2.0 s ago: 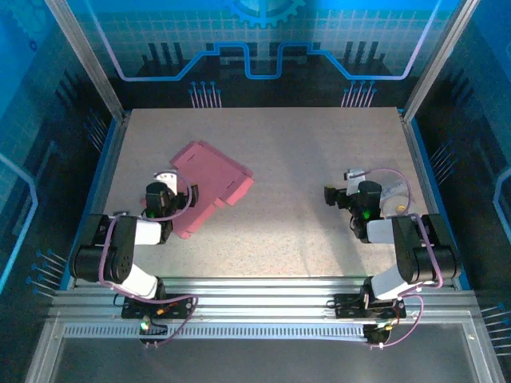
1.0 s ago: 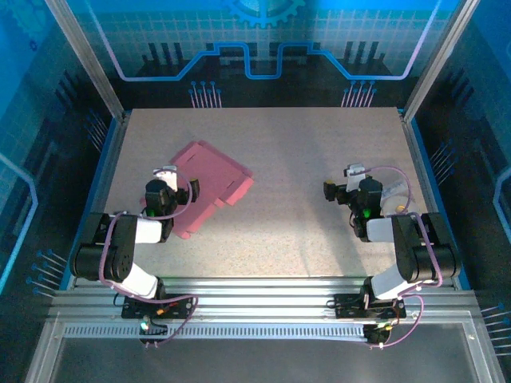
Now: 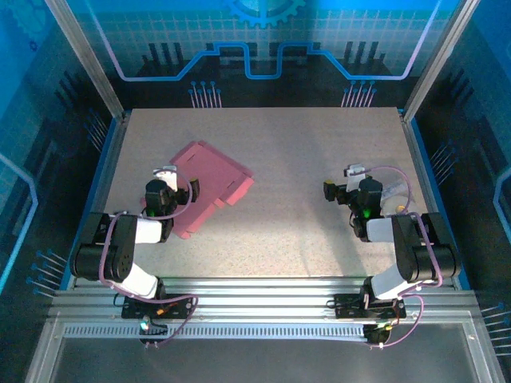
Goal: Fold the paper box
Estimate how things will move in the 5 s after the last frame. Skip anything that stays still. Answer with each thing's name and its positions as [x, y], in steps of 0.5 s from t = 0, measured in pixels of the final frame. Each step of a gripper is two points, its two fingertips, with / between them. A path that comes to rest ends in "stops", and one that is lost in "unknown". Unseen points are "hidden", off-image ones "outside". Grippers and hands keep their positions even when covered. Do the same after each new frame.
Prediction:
pink and white paper box: [199, 188] [199, 188] [199, 188] [199, 188] [199, 188] [199, 188] [199, 188] [215, 194] [242, 204] stops
robot's left gripper: [166, 179]/[193, 179] [166, 179]/[193, 179] [166, 177]/[193, 178] [160, 171]/[187, 165] [171, 199]/[193, 186] [179, 213]/[201, 199] [186, 213]/[210, 202] [213, 222]/[236, 210] [248, 225]/[269, 212] [209, 209]/[228, 193] [195, 217]/[211, 201]
robot's right gripper: [329, 181]/[356, 177] [329, 180]/[356, 176] [332, 178]/[359, 174] [329, 166]/[357, 167] [301, 187]/[327, 187] [283, 198]/[307, 200] [280, 213]/[303, 214] [283, 216]/[306, 218] [287, 219]/[310, 222] [258, 228]/[281, 227] [227, 231]/[251, 229]

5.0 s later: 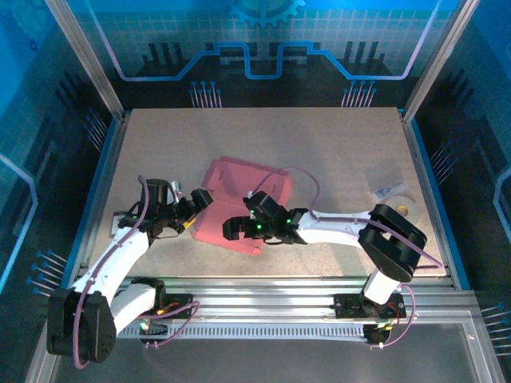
pink and white paper box: [242, 204] [244, 205] [258, 209] [274, 212] stops
robot's left gripper: [195, 217]/[211, 200] [199, 220]/[213, 204] [201, 218]/[216, 204] [207, 222]/[226, 208] [215, 197]/[237, 186] [223, 192]/[243, 186] [225, 193]/[246, 190] [223, 194]/[242, 192] [226, 194]/[242, 192] [233, 194]/[247, 191] [239, 192]/[243, 191]
robot's right gripper: [227, 230]/[251, 229] [230, 236]/[255, 235] [253, 237]/[278, 236] [278, 236]/[303, 234] [279, 237]/[304, 235] stops

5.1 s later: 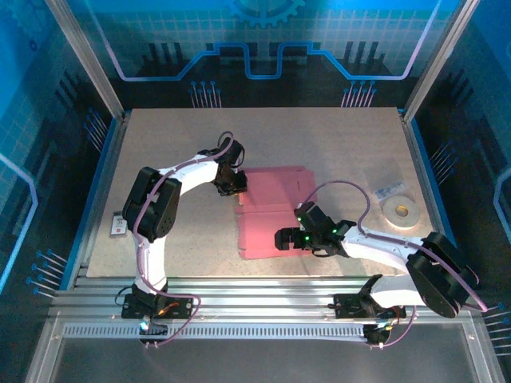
pink and white paper box: [275, 211] [256, 203] [203, 191] [189, 199] [189, 208] [197, 213] [200, 213] [206, 213] [227, 213] [254, 213] [254, 213]
robot's left gripper: [240, 192]/[243, 192] [222, 183]/[224, 182] [177, 162]/[181, 160] [167, 159]/[172, 158] [216, 173]/[226, 173] [210, 178]/[238, 173] [201, 219]/[227, 212] [206, 224]/[233, 218] [238, 225]/[263, 216] [263, 221]/[287, 210] [224, 208]/[246, 195]
robot's right gripper: [280, 240]/[305, 239] [280, 234]/[305, 232] [288, 229]/[313, 227] [291, 228]/[317, 228] [294, 229]/[320, 228] [292, 232]/[317, 232] [284, 234]/[308, 232] [283, 235]/[306, 233] [289, 232]/[314, 231] [298, 221]/[323, 221] [279, 227]/[303, 225]

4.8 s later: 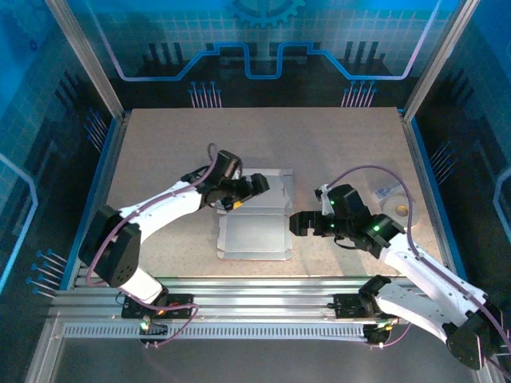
pink and white paper box: [254, 213] [254, 213] [254, 213] [254, 213] [255, 213] [255, 212] [260, 212] [262, 217] stops
robot's left gripper: [243, 202]/[266, 190] [210, 214]/[231, 199] [210, 214]/[233, 202] [215, 209]/[238, 199] [223, 207]/[245, 198] [231, 205]/[253, 196] [236, 206]/[257, 198] [237, 213]/[258, 203] [239, 213]/[259, 203] [226, 205]/[248, 195] [217, 178]/[240, 169]
robot's right gripper: [292, 222]/[316, 221] [258, 236]/[282, 232] [253, 236]/[276, 234] [256, 241]/[280, 239] [257, 242]/[280, 240] [256, 242]/[280, 240] [258, 242]/[282, 239] [254, 243]/[277, 239] stops

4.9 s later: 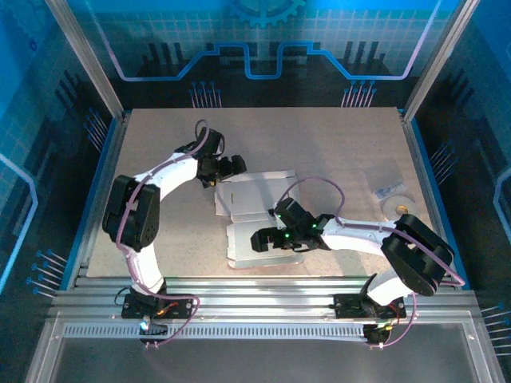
robot's left gripper: [218, 180]/[241, 171] [218, 177]/[242, 169] [225, 176]/[248, 168] [232, 174]/[254, 166] [240, 177]/[261, 169] [241, 176]/[262, 169] [229, 173]/[249, 167] [210, 177]/[227, 172] [215, 185]/[225, 181] [216, 187]/[224, 184] [220, 185]/[224, 183]

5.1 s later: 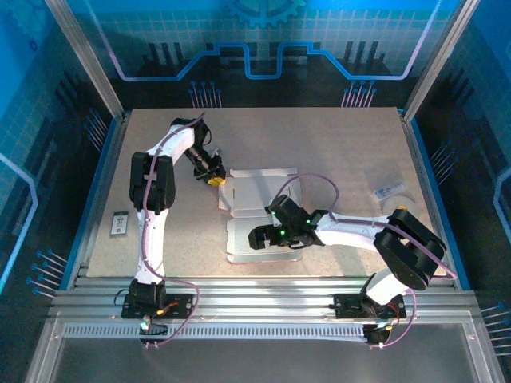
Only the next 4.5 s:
pink and white paper box: [262, 215] [263, 215] [270, 202] [275, 198] [274, 201] [274, 208] [272, 213] [271, 214] [267, 217] [266, 220]
robot's left gripper: [221, 185]/[224, 184] [225, 184]/[226, 184] [227, 167]/[228, 167] [236, 167]/[237, 167] [235, 174]/[236, 174] [234, 182]/[235, 182] [234, 189]/[235, 189] [233, 192]/[234, 192] [229, 197]/[230, 197] [226, 203]/[228, 203]
robot's right gripper: [253, 242]/[277, 238] [254, 242]/[278, 238] [261, 238]/[275, 236] [272, 244]/[283, 243] [270, 244]/[281, 244] [265, 247]/[276, 246] [259, 247]/[269, 246] [257, 246]/[267, 246] [255, 247]/[265, 246] [253, 246]/[262, 246]

